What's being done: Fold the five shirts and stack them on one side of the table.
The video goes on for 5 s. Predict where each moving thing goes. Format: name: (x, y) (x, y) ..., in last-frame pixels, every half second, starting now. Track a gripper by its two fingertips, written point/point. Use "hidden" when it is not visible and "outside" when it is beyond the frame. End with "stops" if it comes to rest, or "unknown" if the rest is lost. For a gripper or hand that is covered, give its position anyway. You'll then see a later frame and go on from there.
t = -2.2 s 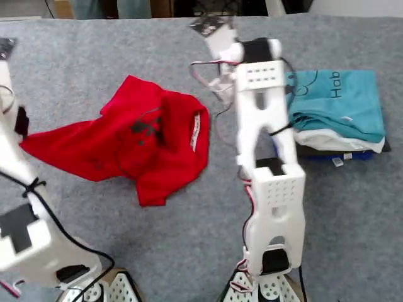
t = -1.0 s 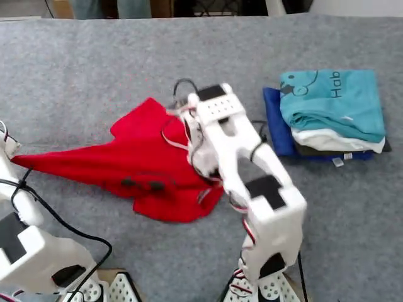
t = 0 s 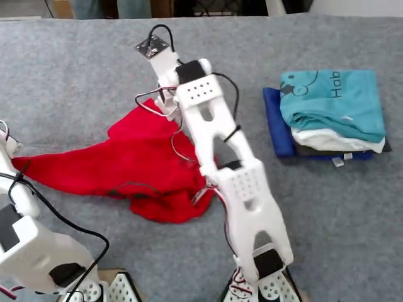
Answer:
red T-shirt: (145, 165) (145, 165) (151, 165) (155, 165) (158, 164) (159, 164) (159, 164) (159, 164) (159, 163) (159, 160) (148, 83)
left gripper: (15, 159)/(11, 160) (15, 159)/(11, 160) (32, 154)/(27, 157) (48, 152)/(43, 154) (64, 149)/(59, 151) (71, 148)/(65, 150) (71, 148)/(65, 150) (71, 148)/(65, 150) (71, 148)/(65, 150) (69, 142)/(64, 145) (38, 52)/(32, 55)
right gripper: (173, 120)/(184, 111) (161, 123)/(168, 119) (185, 127)/(192, 124) (196, 126)/(203, 123) (203, 124)/(210, 120) (204, 113)/(217, 108) (202, 114)/(215, 109) (201, 119)/(210, 116) (203, 118)/(210, 116) (201, 103)/(208, 100) (220, 9)/(228, 7)

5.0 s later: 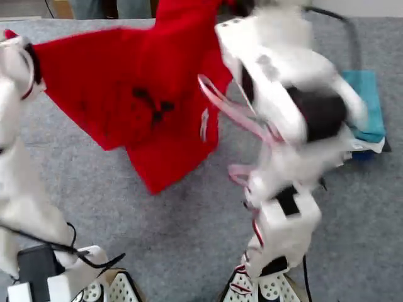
red T-shirt: (148, 83) (141, 91) (135, 100) (128, 108) (132, 127) (136, 142) (136, 144) (134, 145) stops
left gripper: (38, 52)/(32, 55) (31, 49)/(25, 53) (24, 47)/(19, 51) (18, 45)/(12, 48) (37, 89)/(31, 92) (53, 131)/(47, 134) (55, 161)/(49, 164) (54, 174)/(48, 176) (53, 182)/(47, 184) (51, 181)/(42, 185) (44, 172)/(33, 180)
right gripper: (220, 9)/(228, 7) (208, 10)/(216, 8) (196, 11)/(203, 8) (183, 11)/(191, 9) (190, 59)/(197, 56) (194, 104)/(201, 101) (194, 138)/(201, 135) (208, 168)/(215, 165) (210, 185)/(217, 182) (211, 186)/(219, 182) (196, 176)/(206, 170)

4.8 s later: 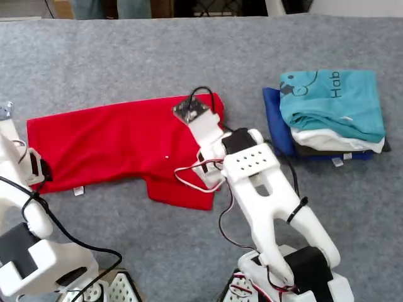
left gripper: (50, 179)/(36, 184) (37, 162)/(29, 173) (43, 153)/(36, 162) (50, 144)/(44, 152) (56, 136)/(50, 143) (59, 130)/(54, 136) (62, 123)/(57, 129) (55, 129)/(51, 135) (50, 132)/(45, 138) stops
right gripper: (211, 186)/(220, 181) (173, 162)/(185, 154) (182, 152)/(194, 144) (191, 142)/(204, 134) (198, 131)/(211, 124) (204, 120)/(216, 113) (210, 109)/(221, 102) (195, 174)/(203, 160) (192, 215)/(195, 198) (186, 204)/(189, 196) (181, 184)/(184, 177)

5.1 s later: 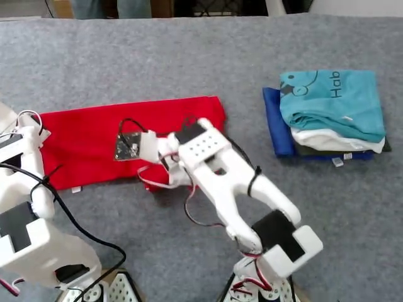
red T-shirt: (131, 142) (127, 139) (127, 139) (126, 139) (126, 138) (125, 138) (125, 138) (116, 138) (86, 139) (107, 136) (125, 133)
left gripper: (48, 132)/(44, 138) (48, 132)/(44, 138) (49, 132)/(44, 139) (49, 133)/(45, 139) (49, 133)/(44, 139) (46, 135)/(41, 141) (43, 137)/(38, 142) (33, 140)/(29, 144) (12, 140)/(11, 145) (74, 124)/(68, 126) (135, 116)/(130, 116)
right gripper: (179, 179)/(183, 173) (170, 135)/(174, 129) (179, 127)/(186, 120) (188, 119)/(198, 111) (197, 113)/(208, 106) (200, 118)/(210, 114) (204, 122)/(212, 123) (210, 124)/(216, 129) (223, 116)/(228, 119) (224, 96)/(232, 94) (232, 101)/(240, 99)

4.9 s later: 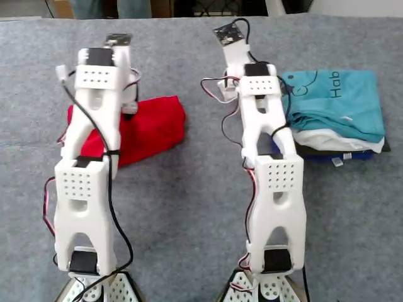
red T-shirt: (123, 133) (129, 131) (133, 130) (132, 129) (132, 129) (133, 130) (133, 130) (133, 129) (132, 129) stops
left gripper: (131, 117)/(126, 117) (153, 110)/(148, 110) (167, 106)/(161, 106) (150, 68)/(126, 81) (85, 109)/(76, 109) (93, 113)/(86, 113) (81, 112)/(75, 111) (70, 112)/(65, 109) (58, 114)/(52, 111) (44, 117)/(38, 114) (37, 118)/(30, 116)
right gripper: (231, 101)/(239, 99) (234, 100)/(242, 98) (236, 99)/(244, 97) (236, 98)/(244, 96) (173, 117)/(187, 109) (169, 143)/(180, 135) (173, 136)/(185, 129) (177, 129)/(189, 123) (170, 129)/(185, 124) (159, 131)/(179, 128) (155, 131)/(167, 129)

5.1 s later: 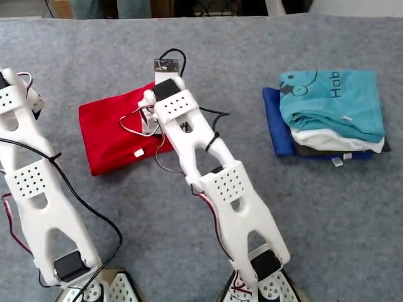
red T-shirt: (129, 127) (154, 112) (224, 86) (317, 81) (341, 96) (342, 100) stops
left gripper: (37, 118)/(30, 116) (34, 118)/(28, 115) (31, 118)/(25, 116) (30, 118)/(25, 116) (32, 118)/(26, 115) (53, 117)/(47, 115) (69, 117)/(61, 117) (77, 117)/(68, 119) (85, 118)/(74, 122) (91, 151)/(81, 155) (96, 193)/(88, 195)
right gripper: (156, 131)/(163, 129) (184, 108)/(192, 107) (248, 85)/(256, 84) (343, 90)/(350, 92) (373, 111)/(381, 113) (355, 98)/(371, 103) (334, 95)/(354, 101) (319, 104)/(335, 108) (303, 113)/(317, 116) (289, 150)/(300, 152) (275, 194)/(285, 195)

